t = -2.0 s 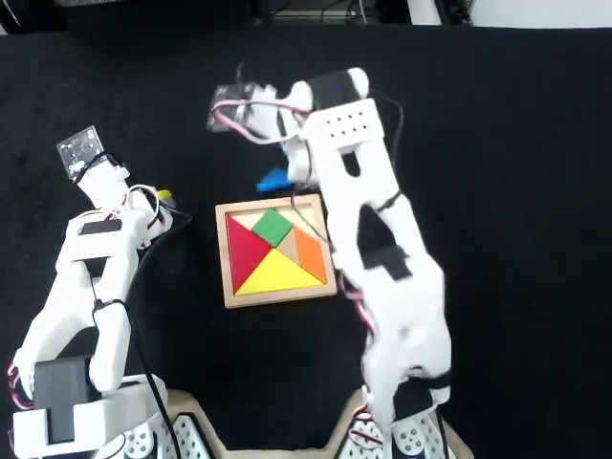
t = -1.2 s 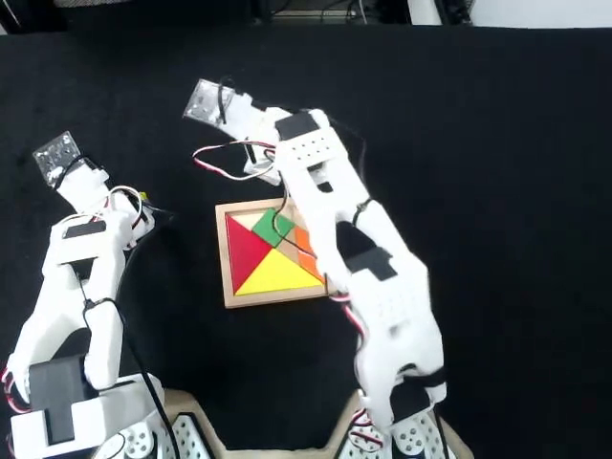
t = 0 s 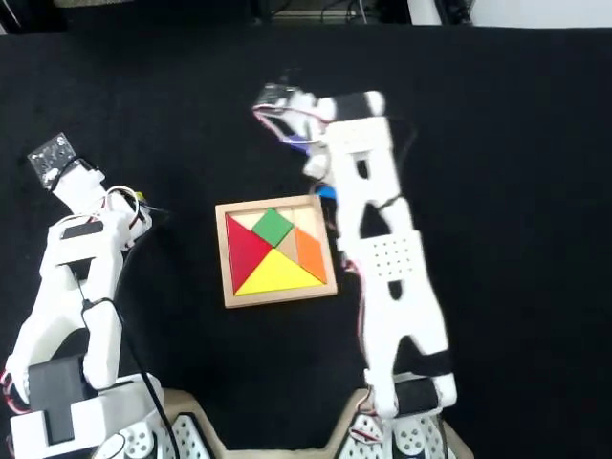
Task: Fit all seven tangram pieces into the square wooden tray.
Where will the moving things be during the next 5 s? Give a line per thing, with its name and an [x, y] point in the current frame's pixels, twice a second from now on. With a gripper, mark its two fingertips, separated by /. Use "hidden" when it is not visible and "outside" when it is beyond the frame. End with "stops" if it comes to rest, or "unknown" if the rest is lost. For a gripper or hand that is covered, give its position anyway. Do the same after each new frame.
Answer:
small blue triangle: [334, 193] [349, 195] [349, 195] [349, 195] hidden [349, 195] stops
right gripper: [338, 182]/[335, 188] [422, 174]/[416, 179] [388, 210]/[382, 215] [375, 227]/[368, 233] [368, 228]/[361, 234] [401, 188]/[392, 193] [480, 115]/[471, 115] [514, 112]/[506, 112] [501, 145]/[491, 145] [505, 145]/[494, 144] [507, 145]/[495, 144]

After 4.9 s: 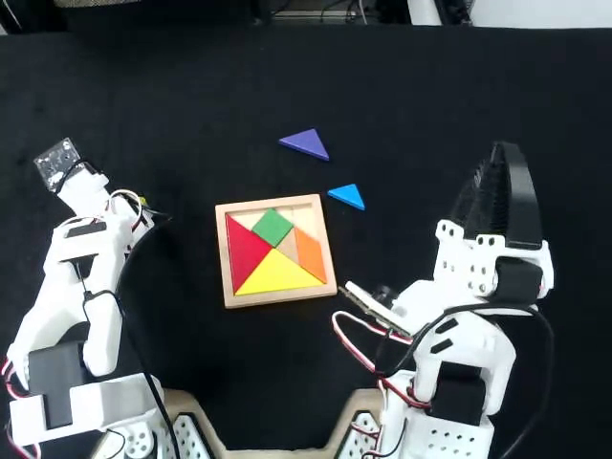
left gripper: [144, 200]/[140, 205] [144, 200]/[140, 205] [144, 200]/[140, 205] [146, 199]/[141, 203] [192, 214]/[186, 219] [263, 244]/[256, 249] [264, 245]/[257, 250] [247, 235]/[240, 240] [230, 225]/[223, 230] [224, 218]/[218, 224] [224, 217]/[218, 223]
right gripper: [509, 144]/[496, 143] [502, 145]/[491, 144] [486, 151]/[475, 150] [460, 166]/[452, 165] [447, 185]/[439, 184] [431, 201]/[423, 201] [413, 202]/[405, 204] [401, 197]/[393, 201] [390, 192]/[381, 198] [365, 191]/[354, 203] [358, 186]/[346, 204]

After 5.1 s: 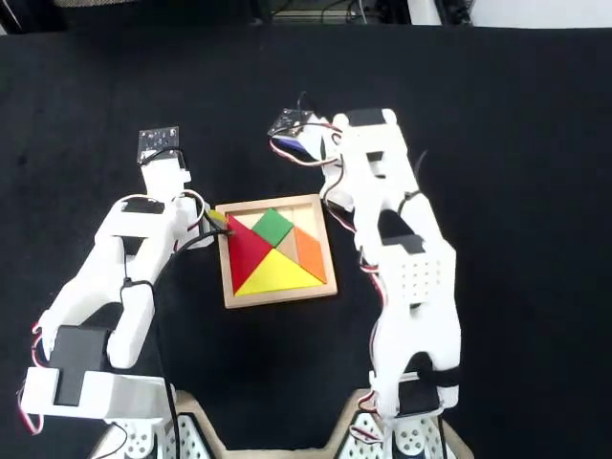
small blue triangle: hidden hidden hidden hidden hidden [344, 204] [343, 203] [340, 201] [339, 219] [341, 221] [343, 224]
right gripper: [357, 185]/[345, 204] [355, 185]/[346, 204] [354, 185]/[346, 204] [356, 189]/[347, 208] [354, 192]/[345, 210] [356, 194]/[348, 210] [357, 194]/[352, 209] [357, 195]/[353, 209] [363, 198]/[361, 212] [363, 206]/[360, 221] [363, 213]/[360, 231]

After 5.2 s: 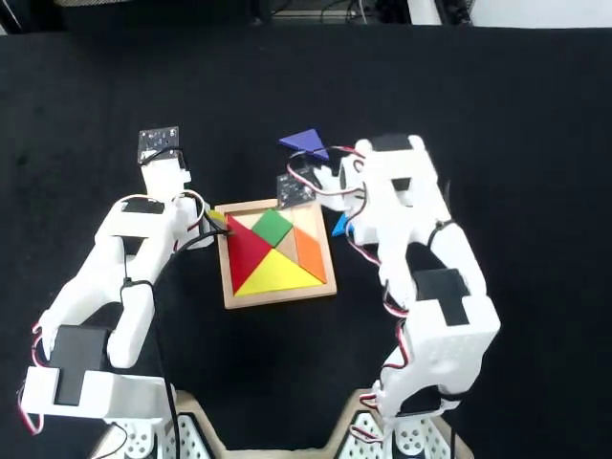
small blue triangle: [344, 225] [344, 229] [343, 233] [343, 234] [343, 234] [344, 235] [344, 236] [344, 237] hidden hidden hidden
right gripper: [362, 216]/[360, 234] [355, 219]/[353, 238] [349, 220]/[349, 239] [358, 223]/[357, 243] [359, 229]/[357, 248] [360, 230]/[355, 249] [361, 230]/[353, 248] [360, 231]/[350, 249] [358, 234]/[346, 252] [355, 237]/[341, 254] [350, 245]/[338, 261]

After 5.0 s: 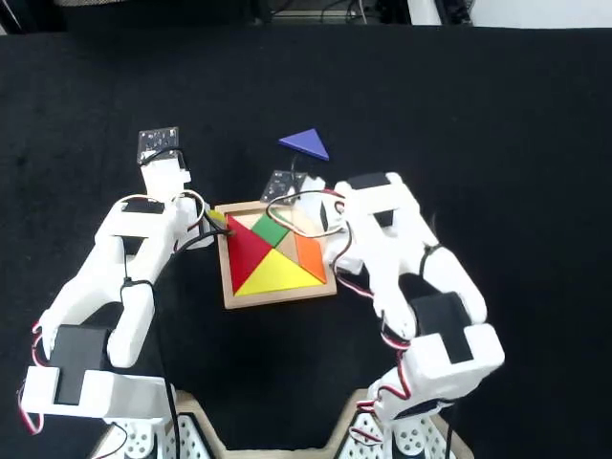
small blue triangle: hidden hidden hidden hidden [341, 253] [341, 254] [341, 255] [341, 256] [354, 254] [360, 259] [358, 260]
left gripper: [224, 217]/[218, 223] [224, 217]/[218, 223] [224, 217]/[218, 223] [224, 217]/[218, 223] [222, 216]/[216, 221] [211, 208]/[208, 215] [201, 201]/[201, 208] [192, 195]/[194, 203] stops
right gripper: [350, 245]/[338, 261] [349, 246]/[337, 262] [351, 243]/[338, 259] [352, 242]/[338, 257] [354, 240]/[337, 252] [351, 242]/[333, 254] [348, 244]/[330, 256] [347, 246]/[329, 257] [363, 248]/[345, 257] [368, 250]/[351, 258] [367, 253]/[349, 261]

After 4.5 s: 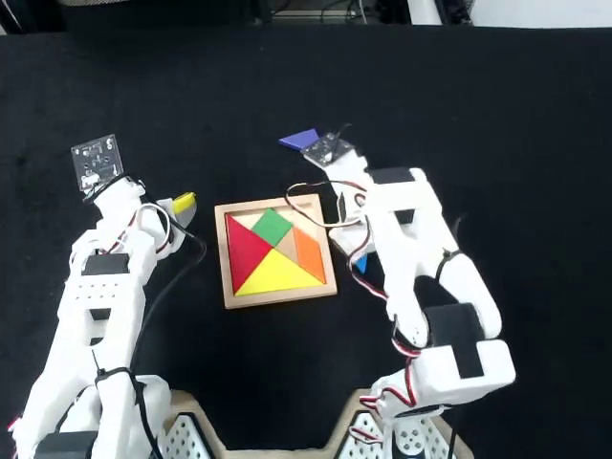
small blue triangle: [360, 259] [358, 260] [357, 261] [356, 260] [340, 253] [302, 243] [276, 236] hidden [272, 239] hidden hidden
left gripper: [193, 195]/[195, 203] [193, 195]/[195, 203] [193, 195]/[195, 203] [193, 195]/[195, 203] [193, 195]/[195, 203] [186, 195]/[188, 203] stops
right gripper: [368, 250]/[351, 258] [367, 253]/[349, 261] [365, 255]/[348, 264] [364, 255]/[348, 262] [349, 246]/[333, 254] [312, 235]/[296, 241] [295, 234]/[278, 240] [299, 240]/[283, 248] [285, 234]/[270, 243] [275, 229]/[260, 240] [262, 223]/[247, 234]

